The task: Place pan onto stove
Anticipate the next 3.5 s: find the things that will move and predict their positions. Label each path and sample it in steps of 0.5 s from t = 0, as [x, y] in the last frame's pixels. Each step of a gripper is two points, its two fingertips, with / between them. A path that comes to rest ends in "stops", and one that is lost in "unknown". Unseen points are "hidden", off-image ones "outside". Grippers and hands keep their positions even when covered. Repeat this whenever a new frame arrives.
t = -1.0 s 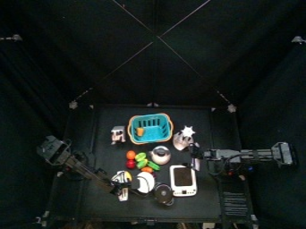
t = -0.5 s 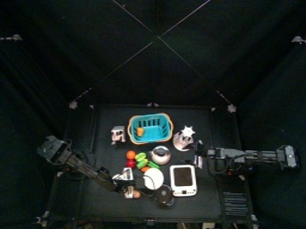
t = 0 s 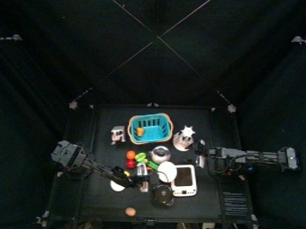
white toy pan: [166, 172] [173, 175] [177, 177] [179, 177] [181, 177] stops
robot's left gripper: [154, 172]/[154, 180] [161, 173]/[161, 181] [165, 176]/[165, 184] [167, 177]/[168, 184] [169, 177]/[170, 185] [169, 174]/[170, 184] [170, 172]/[171, 183] [166, 169]/[166, 180]

